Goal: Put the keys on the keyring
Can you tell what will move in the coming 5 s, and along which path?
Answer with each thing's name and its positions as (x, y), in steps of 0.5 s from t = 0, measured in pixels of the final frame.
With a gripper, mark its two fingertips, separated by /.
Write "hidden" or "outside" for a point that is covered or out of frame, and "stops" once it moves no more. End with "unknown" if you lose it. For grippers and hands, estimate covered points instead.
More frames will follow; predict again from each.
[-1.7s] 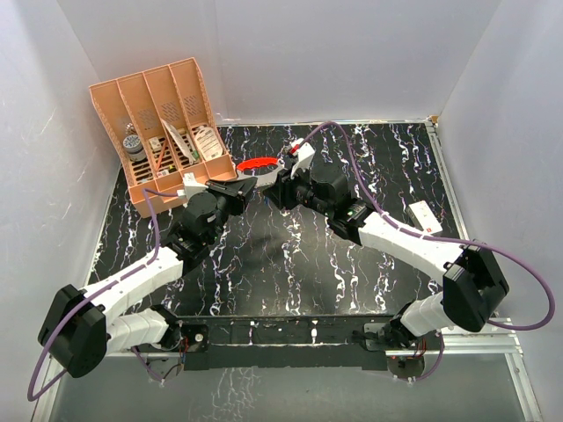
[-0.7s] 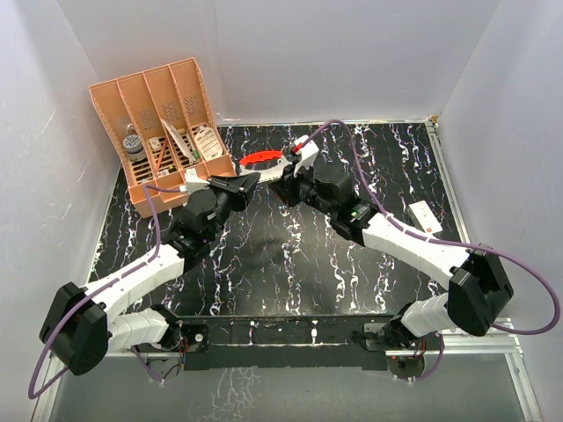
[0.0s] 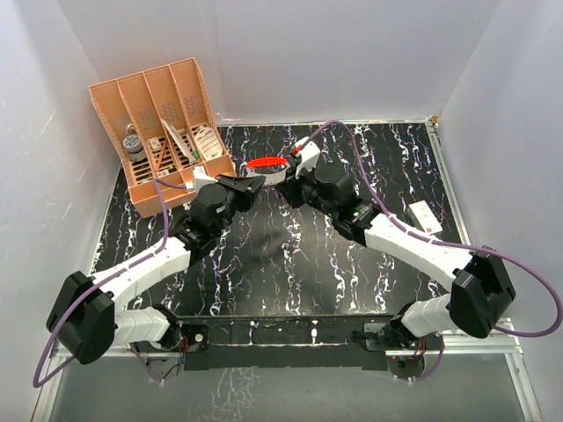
metal key holder with red handle: (268, 171) (271, 171) (275, 170) (274, 169) (277, 179) (276, 181) (270, 176) (269, 176) stops
key with blue tag: hidden hidden (284, 194) (282, 192) (279, 203) (277, 204) (277, 200) (276, 201) hidden (274, 200) (270, 200)
robot's right gripper: (276, 184)/(278, 183) (277, 184)/(279, 183) (279, 181)/(281, 180) (277, 177)/(279, 176) (266, 165)/(272, 162) (271, 161)/(277, 157) (275, 186)/(281, 182) (273, 191)/(279, 188) stops

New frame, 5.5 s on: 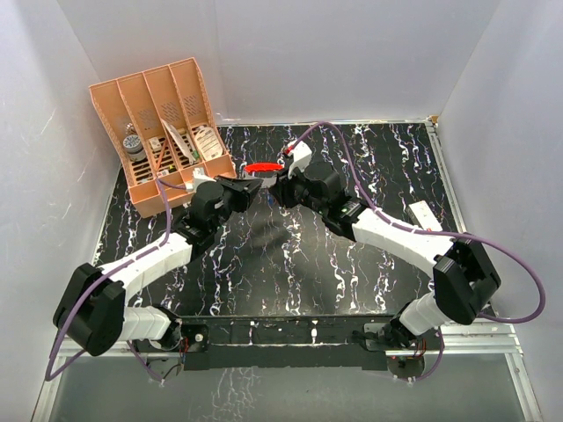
metal key holder with red handle: (265, 175) (264, 176) (264, 176) (267, 174) (270, 172) (269, 171) (269, 170) (268, 170) (268, 169) (269, 168) (276, 167)
key with blue tag: (270, 200) (271, 199) (272, 199) (274, 199) (276, 200) hidden hidden hidden hidden hidden (281, 189)
robot's right gripper: (270, 188)/(275, 185) (270, 187)/(275, 184) (272, 189)/(277, 186) (277, 186)/(283, 182) (272, 188)/(278, 184) (269, 189)/(276, 185) (271, 186)/(277, 183) (269, 182)/(275, 180) (271, 181)/(274, 179) (274, 180)/(276, 179) (278, 177)/(280, 176)

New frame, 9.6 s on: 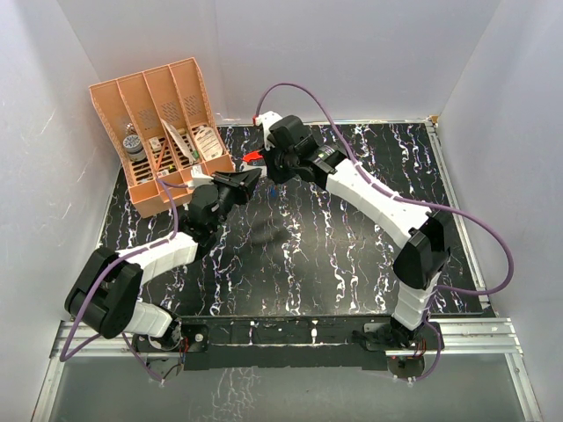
metal key holder with red handle: (265, 163) (268, 163) (269, 164) (269, 166) (273, 165) (275, 163) stops
key with blue tag: (272, 192) hidden hidden (270, 189) (278, 190) (280, 187) hidden (282, 184) (283, 186) hidden (279, 186)
robot's right gripper: (269, 175)/(270, 174) (272, 173)/(273, 172) (271, 168)/(273, 167) (268, 170)/(270, 169) (269, 170)/(271, 170) (271, 168)/(275, 166) (280, 167)/(286, 164) (284, 183)/(291, 180) (281, 184)/(288, 181) (280, 181)/(286, 178) (288, 168)/(298, 165)

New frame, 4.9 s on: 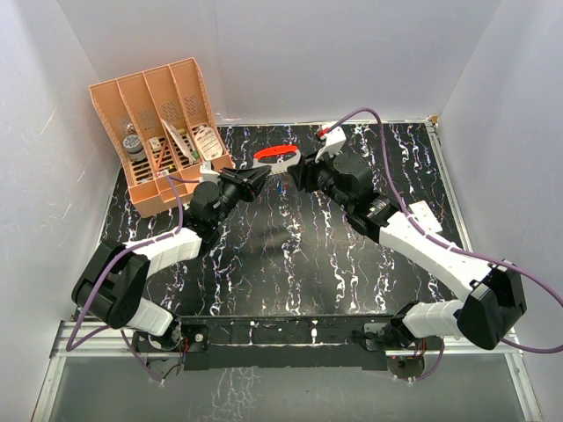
robot's right gripper: (288, 167)/(298, 164) (287, 175)/(294, 172) (278, 181)/(285, 178) (279, 183)/(286, 180) (278, 179)/(284, 177) (280, 179)/(285, 176) (280, 177)/(284, 175) (281, 177)/(283, 176) (284, 169)/(286, 169) (283, 166)/(284, 165) (280, 177)/(284, 175)

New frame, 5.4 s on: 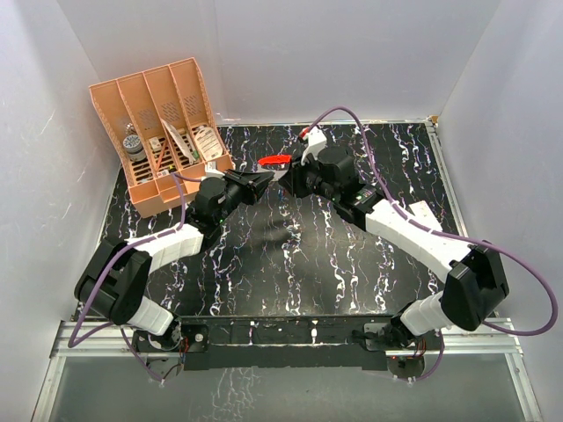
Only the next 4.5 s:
metal key holder with red handle: (279, 168) (279, 166) (281, 164) (279, 159) (275, 153) (275, 155) (275, 158) stops
key with blue tag: hidden (283, 194) hidden hidden (274, 178) (276, 181) (277, 184) stops
robot's left gripper: (273, 174)/(273, 173) (273, 173)/(273, 172) (272, 171)/(272, 170) (275, 166)/(274, 164) (265, 163)/(264, 162) (265, 164)/(265, 163) (268, 162)/(267, 161) (268, 166)/(268, 164) stops
robot's right gripper: (280, 180)/(284, 178) (281, 188)/(287, 185) (280, 183)/(287, 180) (291, 177)/(301, 174) (293, 167)/(305, 167) (288, 169)/(296, 168) (278, 176)/(285, 173) (279, 175)/(285, 172) stops

